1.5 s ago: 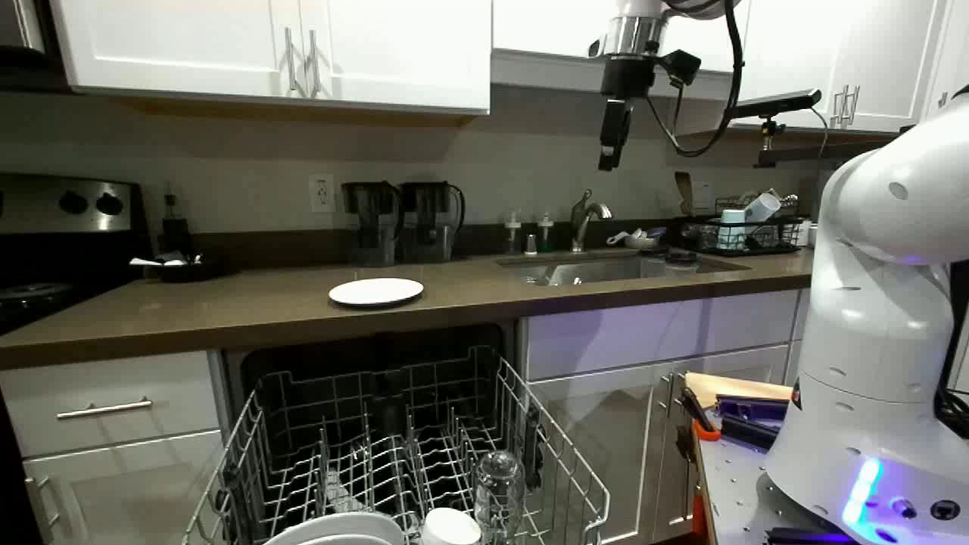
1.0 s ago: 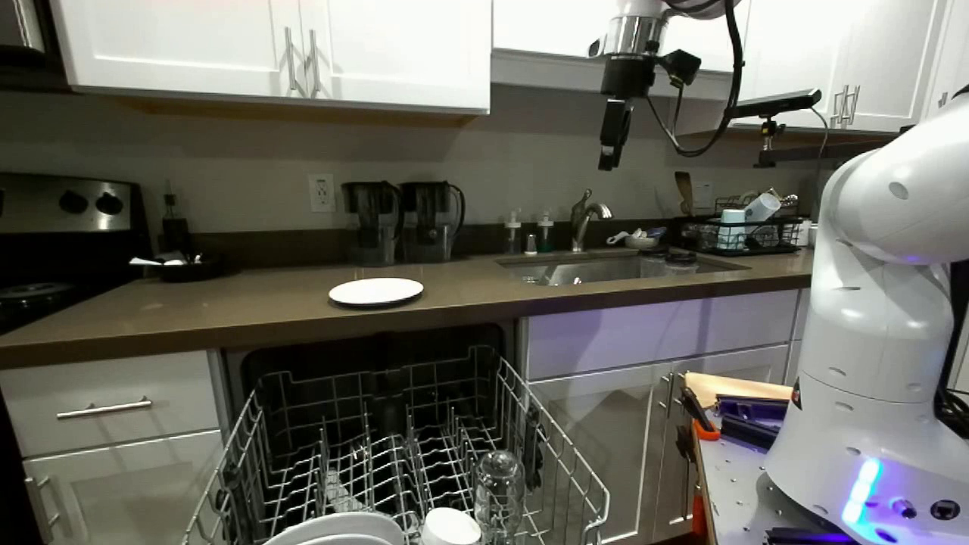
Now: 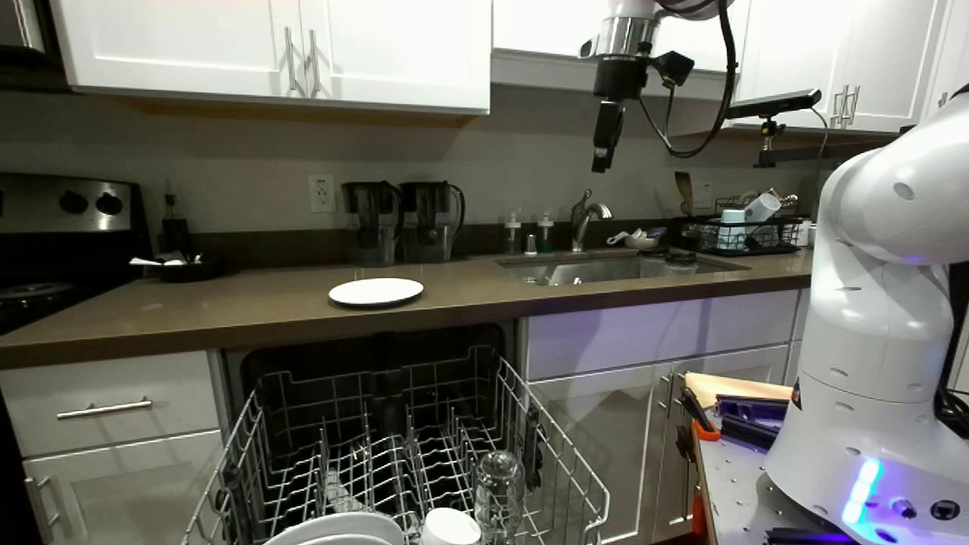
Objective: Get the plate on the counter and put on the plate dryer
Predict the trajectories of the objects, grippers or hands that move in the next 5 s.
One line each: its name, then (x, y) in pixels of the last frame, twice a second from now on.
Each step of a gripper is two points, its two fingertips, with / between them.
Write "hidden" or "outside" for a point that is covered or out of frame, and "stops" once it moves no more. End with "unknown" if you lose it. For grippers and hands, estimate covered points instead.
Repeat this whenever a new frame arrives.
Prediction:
gripper: (604, 169)/(597, 173) (543, 176)/(539, 189) (477, 191)/(475, 214) (421, 203)/(422, 233) (391, 221)/(388, 252) (388, 230)/(385, 261) (379, 256)/(371, 288) (369, 279)/(359, 315) (365, 272)/(354, 307) (376, 275)/(367, 311) (375, 281)/(367, 317)

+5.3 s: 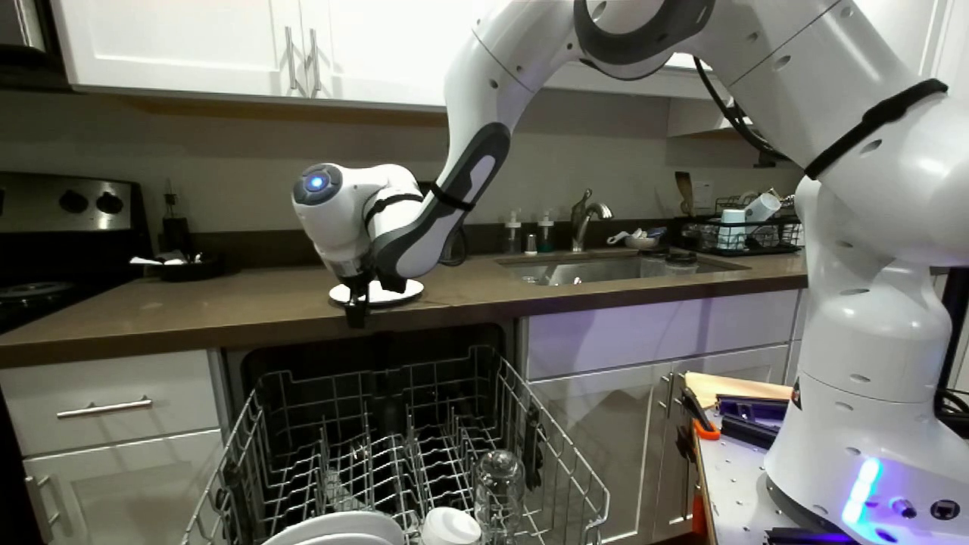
gripper: (375, 281)/(367, 318) (375, 280)/(368, 315) (370, 291)/(366, 309) (362, 296)/(361, 301) (360, 296)/(359, 301) (358, 300)/(357, 305) (358, 301)/(358, 306) (366, 307)/(364, 326) stops

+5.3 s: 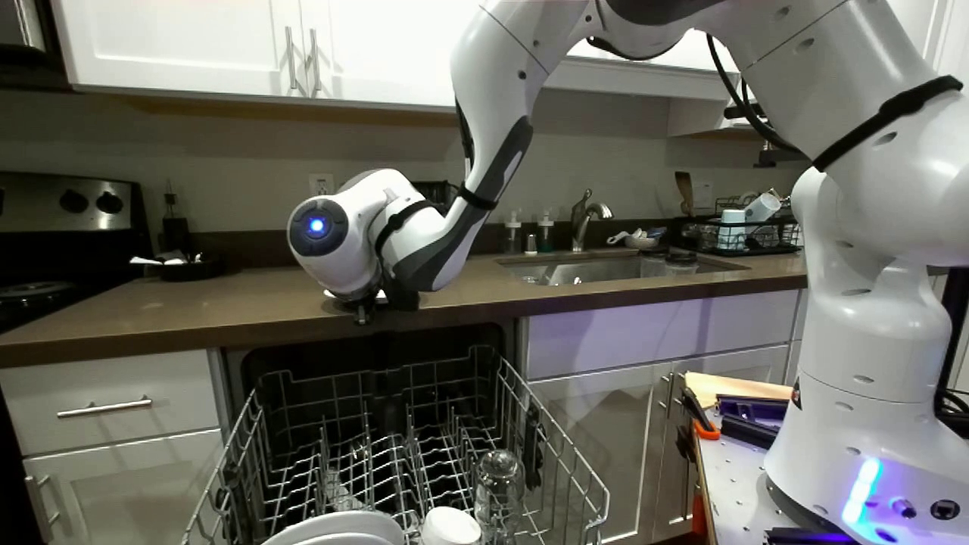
white plate: (372, 295) hidden hidden hidden hidden (386, 300) (376, 316) (379, 324) (383, 377) (366, 397) (342, 375)
gripper: (372, 299)/(372, 304) (378, 301)/(378, 304) (384, 295)/(384, 299) (382, 288)/(381, 292) (386, 285)/(386, 289) (399, 302)/(399, 306) (409, 329)/(409, 334) (404, 315)/(405, 320) (408, 351)/(408, 354) (395, 431)/(396, 434) (363, 355)/(364, 358)

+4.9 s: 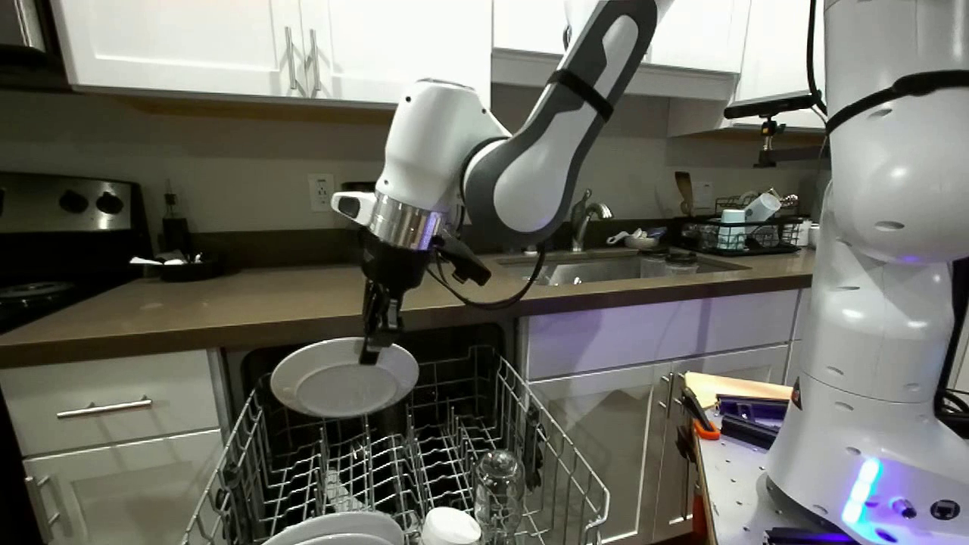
white plate: (344, 377) (334, 366) (339, 381) (339, 410) (339, 438) (333, 455) (333, 472) (323, 491) (313, 506) (314, 520) (319, 536)
gripper: (367, 361)/(368, 363) (354, 342)/(354, 345) (358, 354)/(359, 356) (359, 382)/(360, 384) (357, 402)/(357, 404) (351, 418)/(351, 419) (350, 434)/(350, 436) (339, 454)/(340, 456) (329, 470)/(330, 472) (327, 485)/(327, 488) (332, 491)/(333, 497)

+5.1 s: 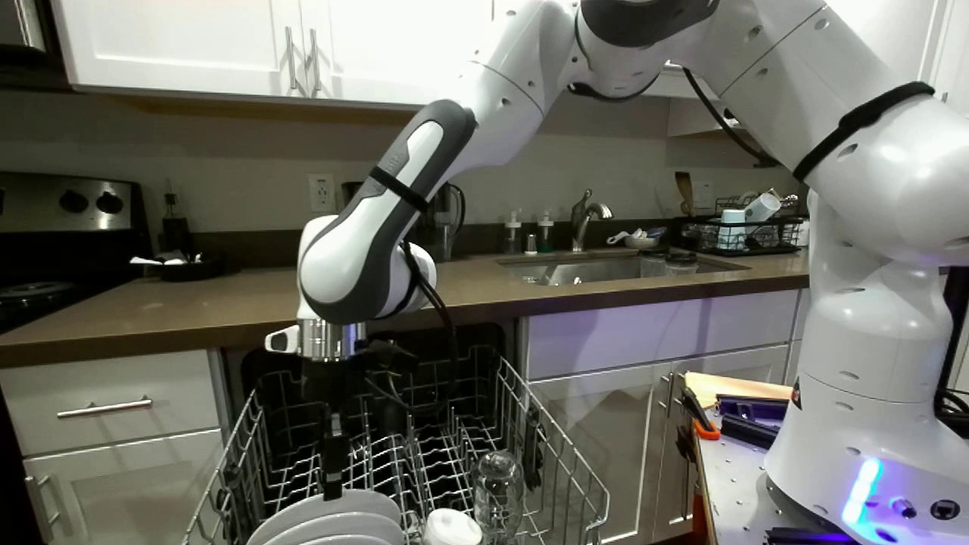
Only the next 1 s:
gripper: (331, 487)/(333, 497) (320, 444)/(325, 466) (335, 394)/(344, 421)

